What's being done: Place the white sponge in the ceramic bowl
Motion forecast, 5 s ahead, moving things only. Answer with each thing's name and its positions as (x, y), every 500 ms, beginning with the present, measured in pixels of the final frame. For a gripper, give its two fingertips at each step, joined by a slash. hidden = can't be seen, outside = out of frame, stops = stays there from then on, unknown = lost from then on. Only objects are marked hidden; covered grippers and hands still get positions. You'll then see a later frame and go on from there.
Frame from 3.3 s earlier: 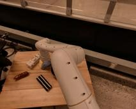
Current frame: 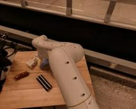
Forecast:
blue-gray sponge: (45, 63) (45, 62) (45, 61) (45, 60) (47, 59) (50, 60) (53, 60) (54, 60) (53, 60) (56, 61) (64, 63)
robot's right gripper: (44, 63)/(45, 63) (41, 64)/(47, 60) (38, 65)/(49, 57) (39, 63)/(47, 57) (48, 59)/(50, 58) (52, 59)/(53, 58) (55, 59)/(55, 59) (51, 62)/(57, 58) (47, 64)/(58, 56) (48, 63)/(57, 57) (62, 64)/(64, 63)

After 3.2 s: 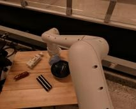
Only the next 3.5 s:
blue-gray sponge: (55, 60) (53, 60) (53, 60) (59, 62) (65, 64) (68, 66) (68, 66) (65, 70)
robot's right gripper: (54, 60)/(56, 59) (49, 62)/(57, 57) (46, 64)/(58, 56) (52, 63)/(59, 59) (66, 65)/(67, 64) (64, 67)/(70, 63) (63, 67)/(71, 63) (63, 68)/(71, 63)

